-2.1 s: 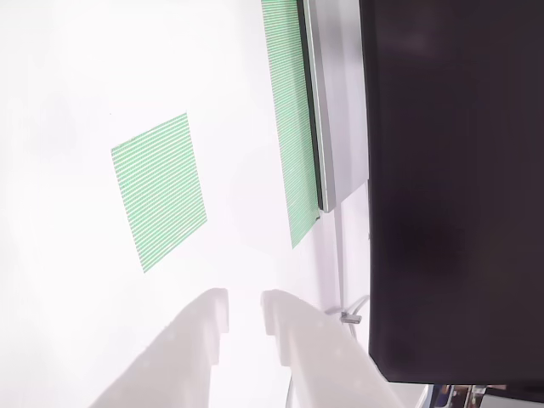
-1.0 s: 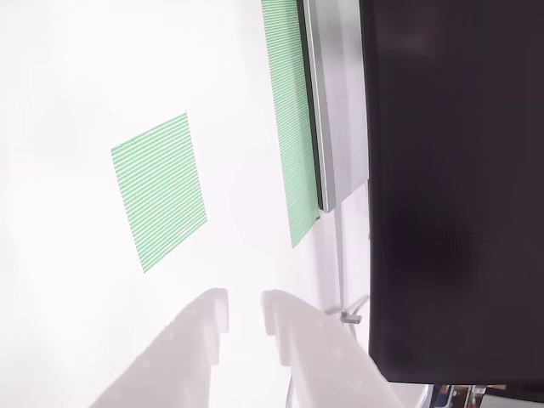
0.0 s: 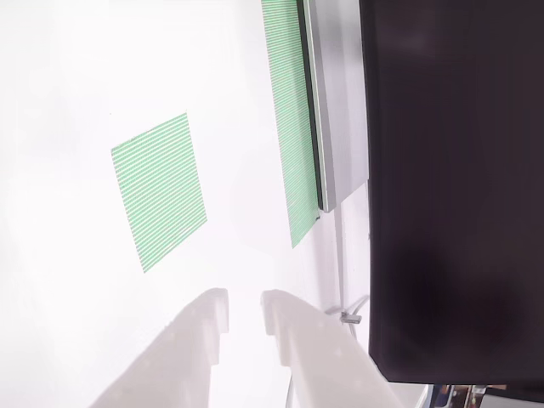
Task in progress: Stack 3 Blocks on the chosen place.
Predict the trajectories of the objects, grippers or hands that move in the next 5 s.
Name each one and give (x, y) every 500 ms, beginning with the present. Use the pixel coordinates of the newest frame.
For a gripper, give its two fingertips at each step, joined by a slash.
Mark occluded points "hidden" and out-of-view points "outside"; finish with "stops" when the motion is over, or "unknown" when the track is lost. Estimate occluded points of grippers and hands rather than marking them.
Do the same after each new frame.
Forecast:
smooth black cube: hidden hidden hidden (167, 45) (236, 73) (324, 109) (351, 162) (379, 215) (368, 218) (359, 243) (348, 247)
textured black cube with seam: hidden hidden hidden (94, 0) (190, 0) (310, 0) (373, 7) (436, 13) (440, 0) (440, 0) (435, 0)
white two-finger gripper: (224, 289)/(265, 291) (224, 289)/(265, 291) (224, 289)/(265, 291) (225, 288)/(264, 290) (225, 288)/(264, 289) (224, 287)/(264, 289) (224, 287)/(299, 285) (224, 287)/(334, 281) (224, 288)/(437, 284) (224, 288)/(482, 289) (224, 288)/(489, 290)

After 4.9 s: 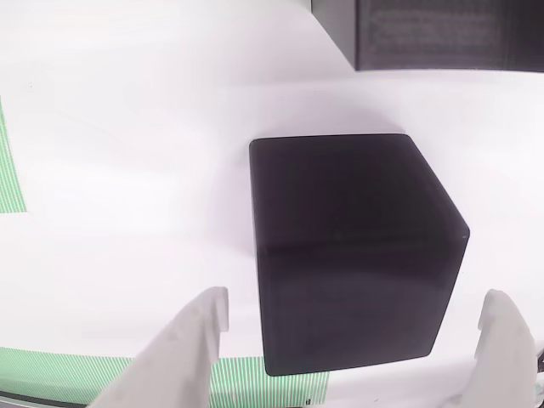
smooth black cube: (351, 246) (338, 253) (329, 252) (329, 252) (329, 252) (329, 252) (329, 252) (330, 255) (323, 256) (265, 253) (78, 354)
textured black cube with seam: (437, 0) (425, 0) (398, 0) (404, 0) hidden hidden hidden hidden hidden hidden (422, 218)
white two-finger gripper: (224, 288)/(490, 290) (223, 288)/(483, 289) (217, 287)/(450, 285) (217, 287)/(450, 285) (217, 287)/(450, 285) (217, 287)/(450, 285) (217, 287)/(450, 285) (219, 287)/(454, 285) (224, 288)/(475, 288) (224, 287)/(492, 290) (224, 287)/(494, 290)

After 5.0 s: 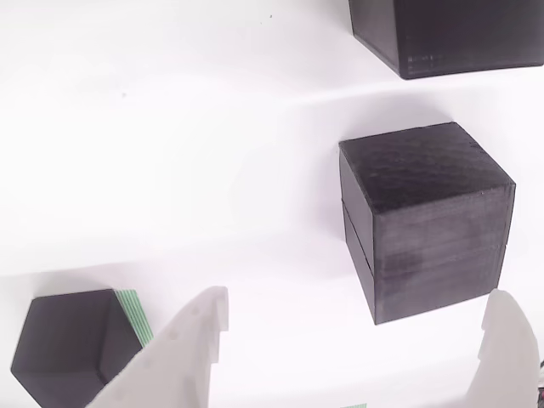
smooth black cube: (78, 354) (0, 323) (5, 355) (10, 387) (78, 396) (214, 291) (269, 223) (283, 208) (297, 192) (308, 181) (308, 184)
textured black cube with seam: (422, 218) (354, 212) (347, 237) (339, 262) (334, 277) stops
smooth black cube: (445, 0) (406, 0) (353, 0) (300, 0) hidden hidden hidden hidden hidden hidden hidden
white two-finger gripper: (224, 287)/(494, 290) (224, 287)/(509, 293) (220, 287)/(491, 290) (215, 287)/(473, 287) (212, 287)/(462, 286) (212, 287)/(462, 286) (212, 287)/(462, 286) (212, 287)/(462, 286) (212, 287)/(462, 286) (213, 287)/(463, 286) (217, 287)/(470, 287)

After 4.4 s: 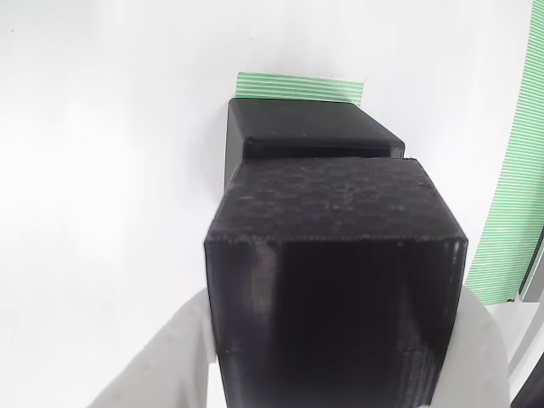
smooth black cube: (308, 180) (308, 183) (308, 187) (250, 244) (107, 381) (34, 406) (0, 406) hidden (124, 331) (150, 254) (178, 165)
textured black cube with seam: (334, 277) (336, 276) (337, 276) (338, 275) hidden hidden hidden hidden (128, 406) (158, 331) (192, 239)
smooth black cube: hidden hidden hidden hidden (393, 121) (371, 191) (344, 244) (328, 247) stops
white two-finger gripper: (212, 287)/(462, 286) (216, 287)/(469, 287) (220, 287)/(476, 288) (223, 287)/(483, 288) (224, 287)/(491, 289) (224, 287)/(500, 291) (221, 287)/(483, 289) (217, 286)/(449, 284) stops

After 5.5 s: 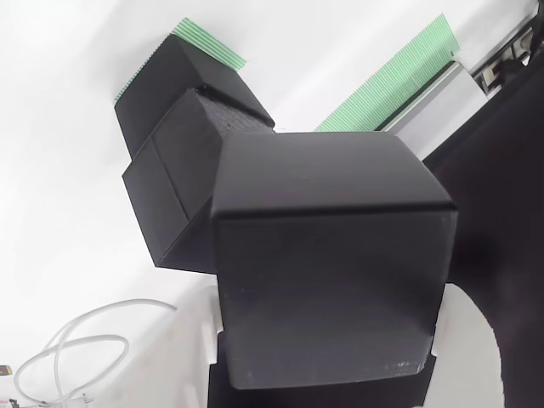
smooth black cube: (186, 108) (195, 111) (167, 98) (202, 104) (213, 108) (222, 110) (221, 96) (162, 58) (103, 112) (117, 152) (148, 183)
textured black cube with seam: (205, 183) (218, 188) (204, 147) (244, 150) (254, 157) (264, 160) (264, 142) (204, 98) (162, 151) (196, 187) (248, 212)
smooth black cube: (329, 249) (329, 249) (329, 249) (329, 249) (329, 249) (332, 242) (341, 206) (282, 152) (256, 193) (315, 220) (392, 236)
white two-finger gripper: (217, 286)/(448, 284) (217, 286)/(448, 284) (217, 287)/(448, 285) (217, 287)/(448, 285) (217, 287)/(448, 285) (219, 287)/(451, 284) (224, 287)/(463, 286) (224, 287)/(398, 282) (225, 288)/(288, 288) (225, 288)/(264, 290) (225, 288)/(264, 290)

